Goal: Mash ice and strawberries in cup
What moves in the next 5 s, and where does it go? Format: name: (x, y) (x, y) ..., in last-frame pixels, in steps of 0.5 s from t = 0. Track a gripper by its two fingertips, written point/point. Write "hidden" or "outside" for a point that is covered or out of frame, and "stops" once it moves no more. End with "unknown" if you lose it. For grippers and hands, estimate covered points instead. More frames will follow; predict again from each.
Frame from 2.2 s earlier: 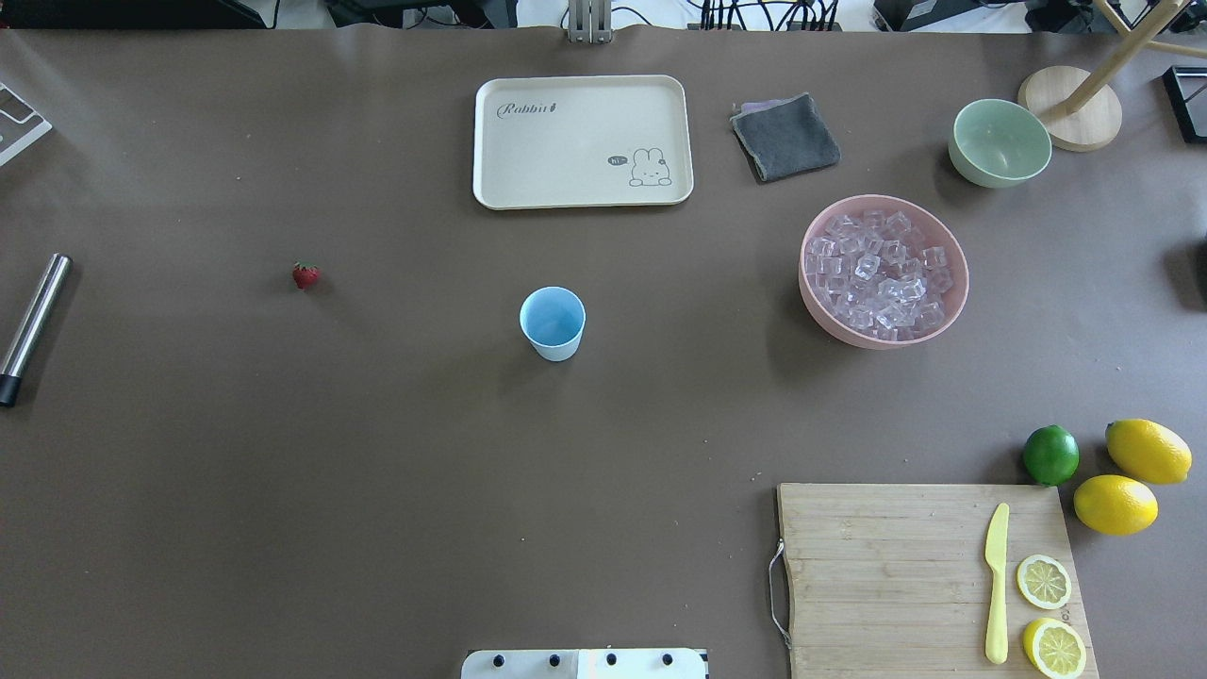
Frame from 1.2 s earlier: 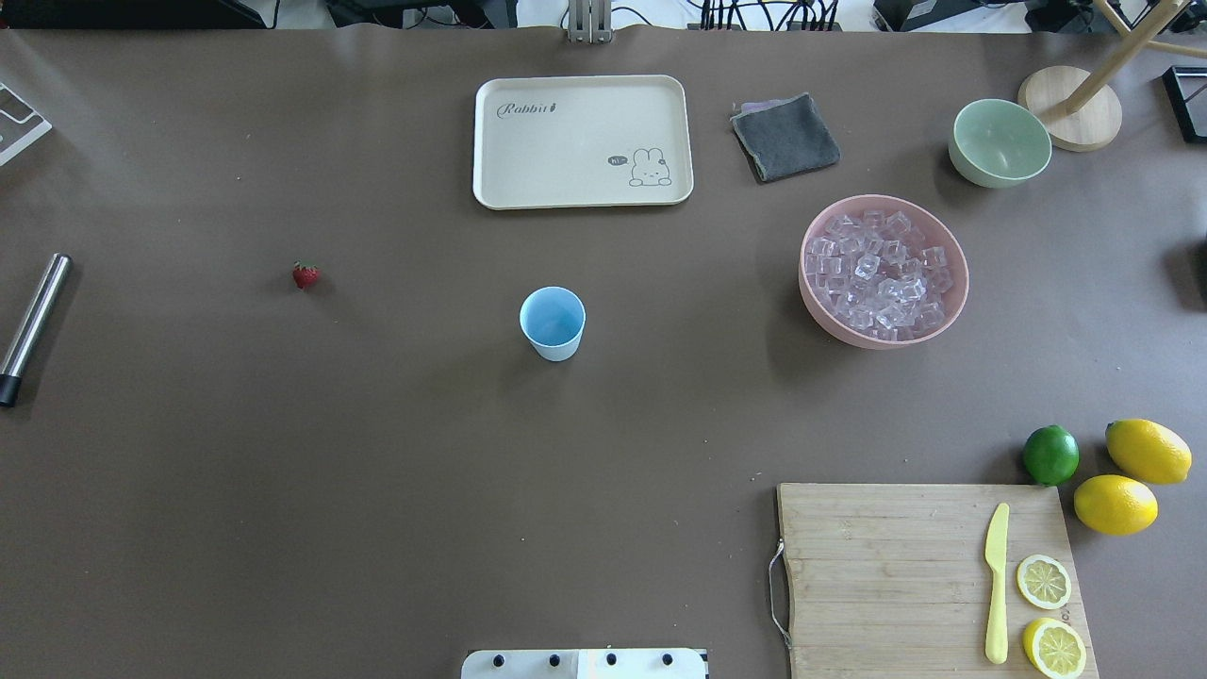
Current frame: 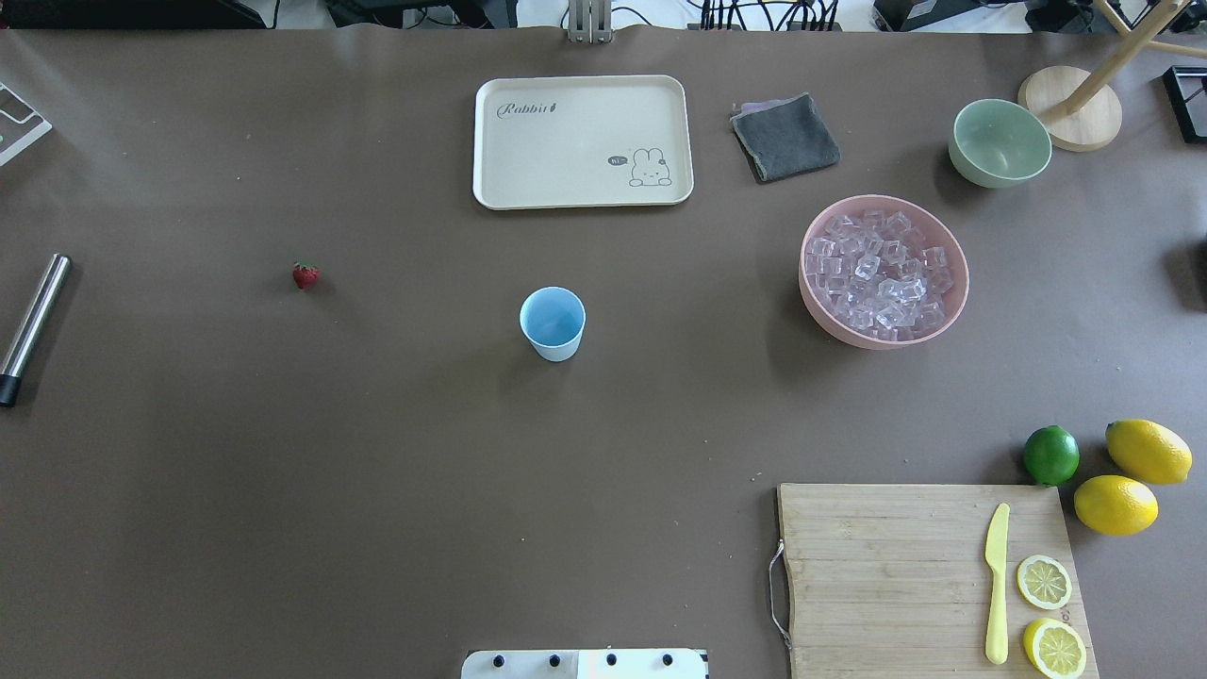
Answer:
clear ice cube: (883, 315) (883, 315) (883, 315) (883, 315) (883, 315) (883, 315) (883, 315) (883, 314) (878, 292) (871, 259) (864, 227)
robot's right gripper: outside (969, 170)/(1041, 161) (847, 262)/(912, 240) (860, 282)/(915, 246) (873, 287)/(927, 251) (866, 306)/(919, 269) (870, 316)/(922, 278) (875, 315)/(917, 284) (879, 310)/(908, 289) (893, 290)/(923, 270) (873, 240)/(908, 223)

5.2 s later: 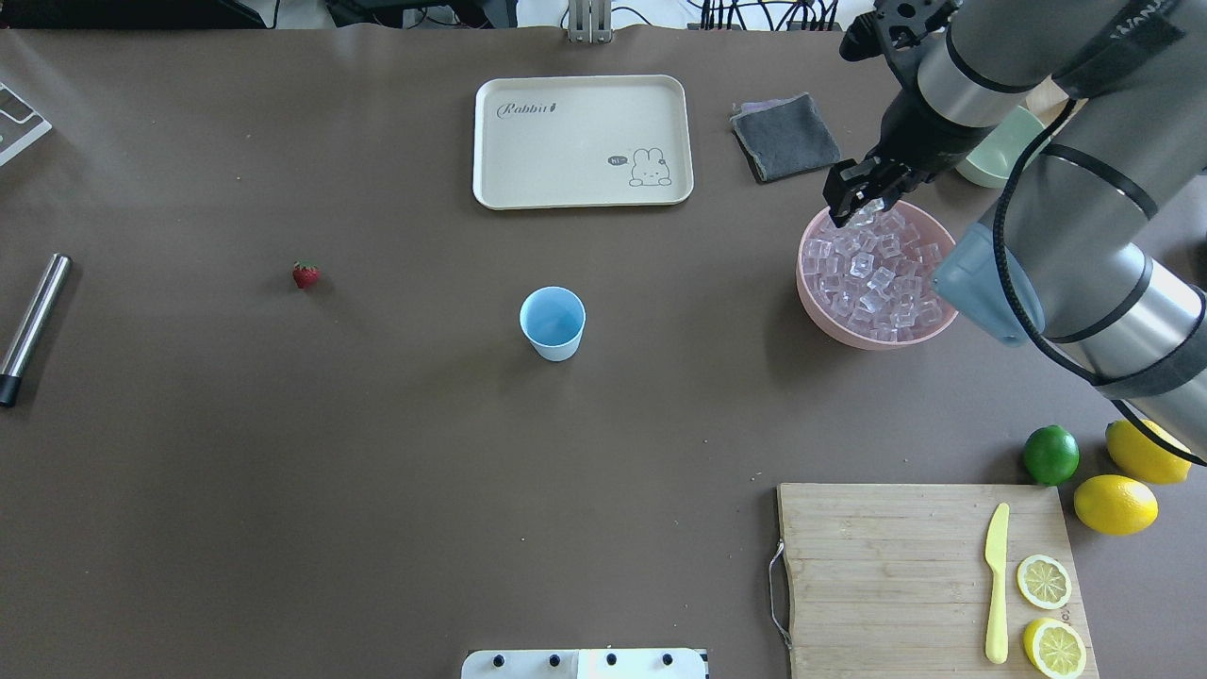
clear ice cube: (862, 215) (738, 236) (614, 257) (549, 292) (556, 302) (554, 326) stops
robot's right gripper: (831, 220)/(871, 206) (652, 210)/(700, 206) (554, 243)/(597, 241) (534, 288)/(575, 285) (531, 296)/(572, 292) (511, 279)/(583, 273) (627, 189)/(700, 175) (839, 230)/(887, 184) (867, 276)/(905, 228) (864, 288)/(902, 245) (864, 292)/(901, 249)

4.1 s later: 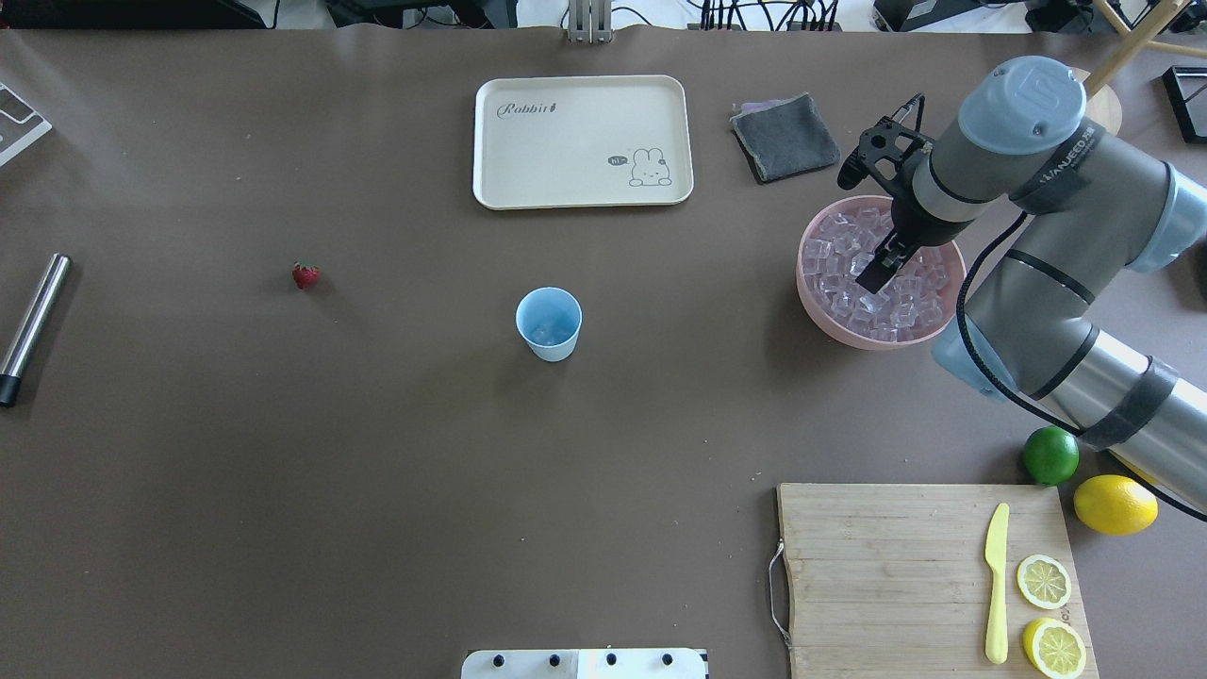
clear ice cube: (869, 304) (869, 304) (869, 305) (869, 305) (854, 283) (838, 261) (821, 240) (708, 250) (595, 261) (545, 273) (545, 284)
robot's right gripper: (866, 280)/(905, 233) (864, 289)/(901, 246) (863, 295)/(900, 252) (859, 301)/(891, 264) (860, 300)/(888, 267) (864, 287)/(886, 263) (805, 241)/(835, 220) (604, 230)/(642, 217) (533, 258)/(570, 250) (527, 280)/(564, 271) (534, 287)/(570, 278)

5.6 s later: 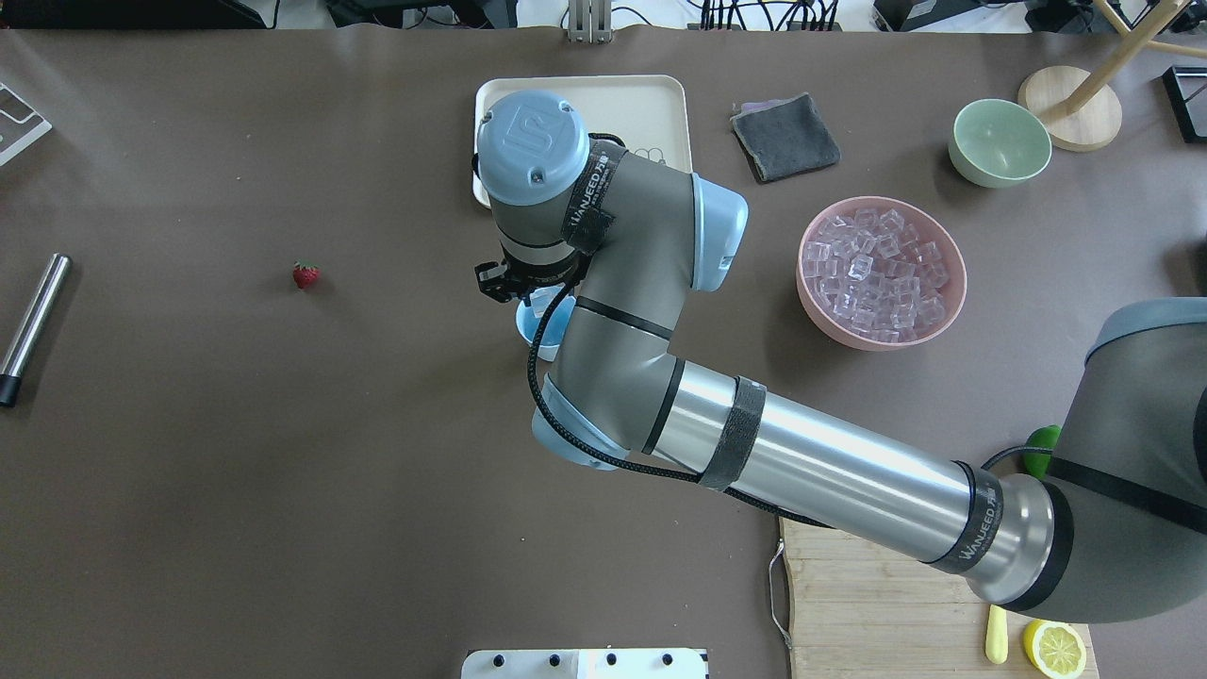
clear ice cube: (545, 298) (541, 323) stops
red strawberry: (305, 275) (305, 275) (305, 275) (305, 275) (305, 275) (305, 275) (305, 275) (312, 271) (345, 248) (433, 246) (514, 303)
robot's left gripper: outside outside outside outside/(51, 149) (168, 177)/(234, 205) (268, 232)/(328, 255) (295, 257)/(348, 275) (305, 261)/(338, 271) (331, 249)/(351, 253) (428, 231)/(452, 232) (528, 295)/(553, 297)
robot's right gripper: (530, 296)/(567, 286) (522, 301)/(579, 283) (573, 238)/(645, 217) (919, 98)/(979, 70) outside outside outside outside outside outside outside

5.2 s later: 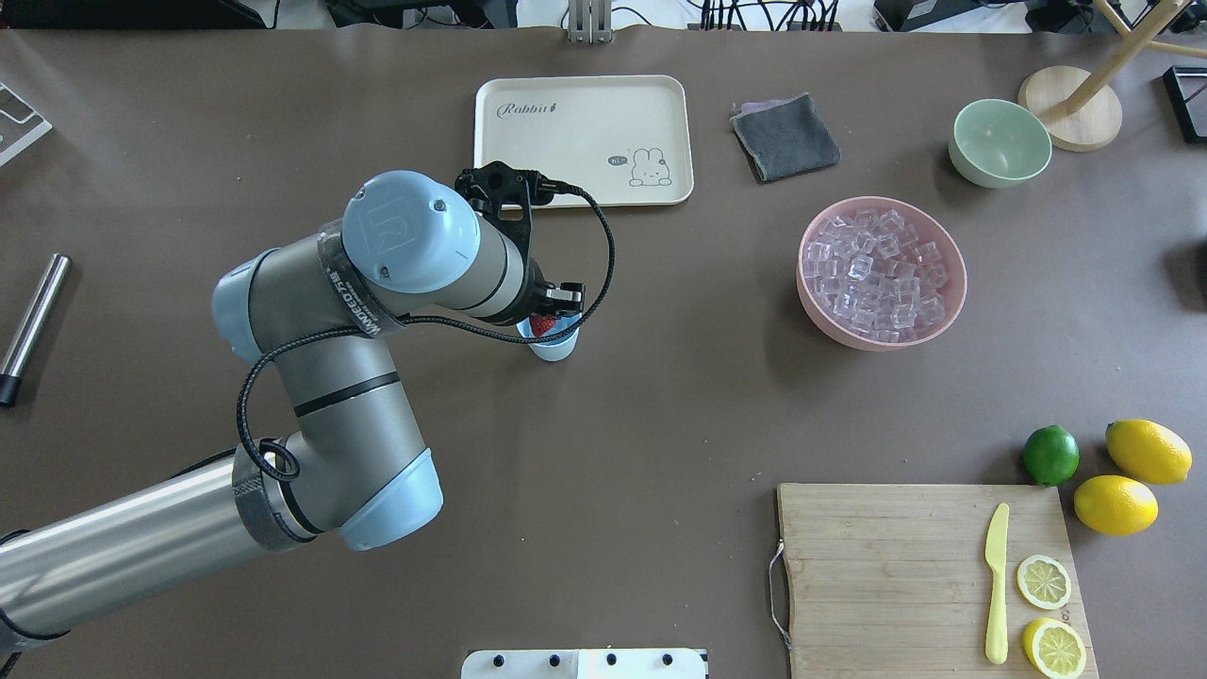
steel muddler with black tip: (32, 330) (32, 330) (32, 330) (32, 330) (32, 330) (32, 330) (32, 330) (32, 330) (33, 330) (44, 332) (70, 304)
robot's left gripper: (537, 306)/(561, 308) (541, 311)/(565, 314) (522, 299)/(575, 304) (366, 222)/(436, 219) (115, 151)/(187, 157) outside/(52, 205) outside/(53, 259) (34, 272)/(94, 274) (40, 293)/(100, 298) (61, 295)/(96, 298) (87, 270)/(105, 272)

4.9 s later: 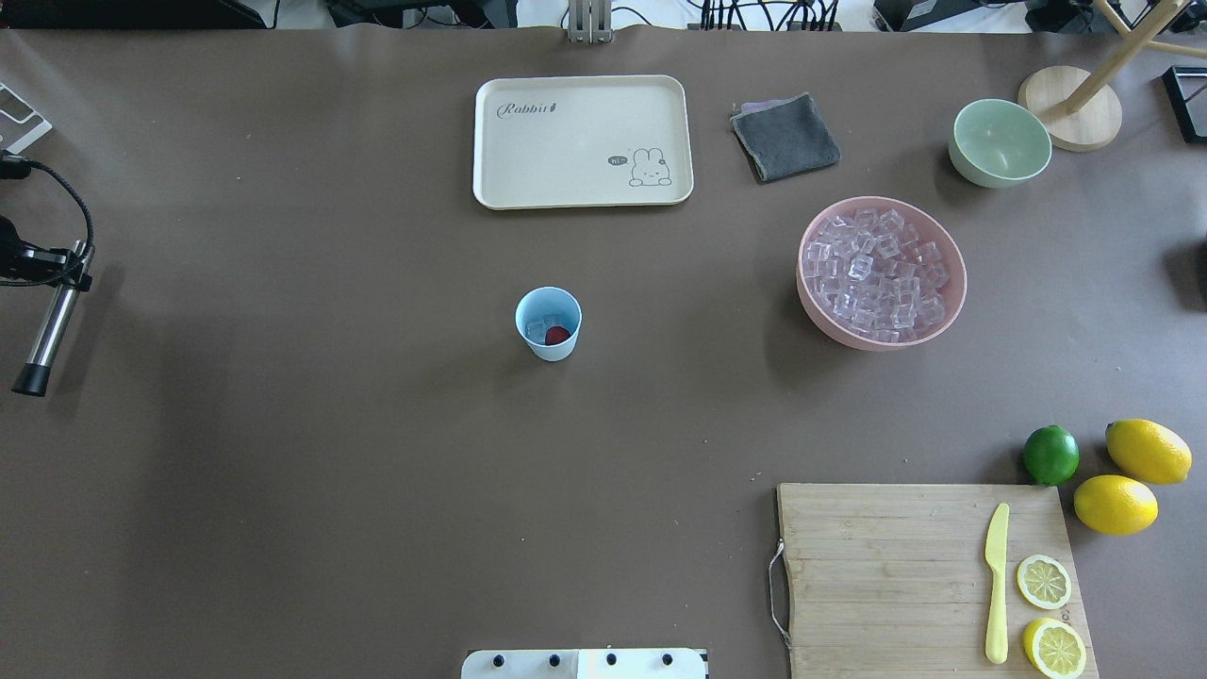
steel muddler with black tip: (57, 319) (141, 234) (297, 134) (464, 130) (533, 194) (564, 237) (569, 206) (554, 205) (558, 224) (552, 198) (546, 172)
robot's left gripper: (81, 280)/(99, 281) (156, 191)/(174, 192) (304, 91)/(323, 91) (463, 82)/(486, 83) (534, 154)/(559, 159) (565, 185)/(590, 191) (569, 158)/(594, 165) (554, 159)/(577, 166) (560, 183)/(583, 189) (547, 123)/(569, 131) (549, 119)/(571, 127)

